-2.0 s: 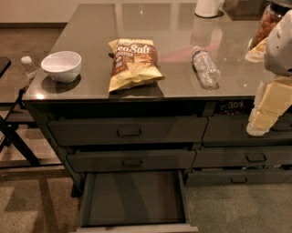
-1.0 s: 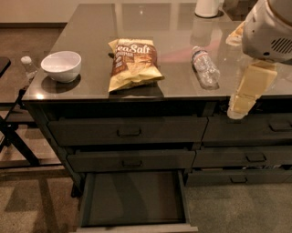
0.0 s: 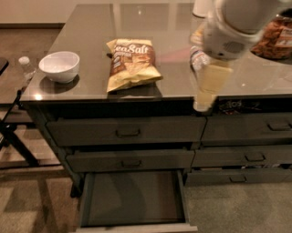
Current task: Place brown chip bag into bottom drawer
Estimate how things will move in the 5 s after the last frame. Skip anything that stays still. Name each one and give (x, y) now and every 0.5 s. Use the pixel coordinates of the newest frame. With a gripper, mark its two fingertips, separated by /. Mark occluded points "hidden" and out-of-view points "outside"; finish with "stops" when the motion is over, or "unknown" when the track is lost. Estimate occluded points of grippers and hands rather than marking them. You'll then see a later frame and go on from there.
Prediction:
robot gripper: (201, 109)/(192, 40) (182, 106)/(173, 41) (174, 101)/(165, 38) (161, 92)/(154, 34) (148, 83)/(139, 30) (144, 82)/(136, 32) (141, 82)/(133, 35) (141, 83)/(133, 37) (140, 86)/(133, 41) (139, 89)/(132, 46) (138, 89)/(132, 50)

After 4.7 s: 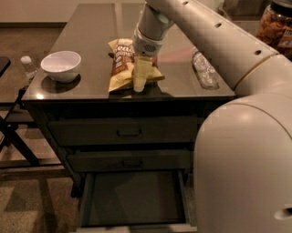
brown chip bag: (135, 65) (135, 65) (134, 64) (133, 62) (133, 61) (133, 61) (136, 65) (139, 73) (136, 82) (133, 92) (133, 97)
robot gripper: (138, 90)/(132, 47) (137, 89)/(132, 52) (136, 86)/(132, 60) (135, 82)/(132, 68) (135, 81)/(132, 71) (135, 79)/(133, 72) (138, 77)/(136, 71) (141, 80)/(138, 74) (139, 92)/(136, 85) (137, 103)/(134, 96) (137, 110)/(135, 103)

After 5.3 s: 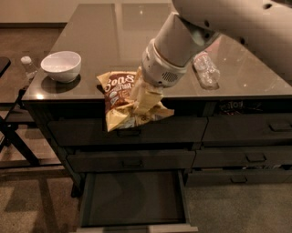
brown chip bag: (133, 99) (136, 118) (141, 139) (144, 158) (142, 167) (140, 176) (139, 179) (137, 182) (137, 184) (137, 186) (138, 187)
robot gripper: (138, 112)/(136, 105) (141, 134)/(138, 126) (142, 145)/(138, 137) (142, 152)/(139, 145) (140, 161)/(137, 154) (138, 170)/(135, 163) (137, 173)/(135, 167) (135, 176)/(133, 170) (135, 180)/(133, 173) (134, 182)/(133, 176) (135, 184)/(134, 177)

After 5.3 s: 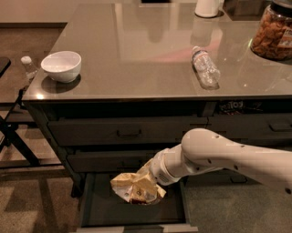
brown chip bag: (138, 188) (138, 189) (136, 192) (136, 192) (139, 194) (141, 193) (142, 190) (143, 188) (143, 190) (143, 191) (145, 192)
robot gripper: (136, 184)/(134, 178) (135, 186)/(133, 180) (133, 189)/(131, 184) (133, 190)/(132, 185) (136, 192)/(135, 187) (138, 191)/(137, 186) (139, 188)/(138, 184) (139, 187)/(138, 182) (139, 189)/(138, 184) (139, 190)/(138, 186) (141, 191)/(140, 187)

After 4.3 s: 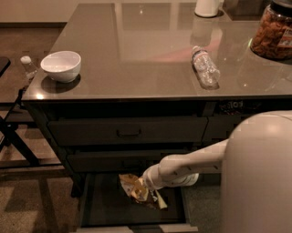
brown chip bag: (143, 191) (145, 192) (145, 192) (147, 188) (149, 187) (150, 189) (152, 193) (151, 194) (147, 196) (143, 196) (141, 197)
robot gripper: (138, 190)/(137, 185) (140, 191)/(139, 186) (140, 191)/(139, 187) (143, 187)/(142, 182) (144, 187)/(143, 182) (145, 189)/(144, 184) (147, 192)/(146, 187) (146, 193)/(145, 189) (142, 195)/(142, 191) (138, 195)/(138, 191) (136, 196)/(136, 192)

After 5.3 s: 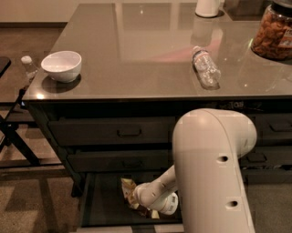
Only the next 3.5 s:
brown chip bag: (141, 198) (141, 201) (141, 204) (137, 206) (136, 207) (135, 208) (132, 210) (132, 210)
robot gripper: (135, 198)/(135, 193) (134, 201)/(134, 197) (132, 205)/(133, 200) (128, 206)/(129, 202) (126, 207)/(127, 202) (124, 207)/(130, 202) (116, 207)/(137, 202) (109, 208)/(145, 201)

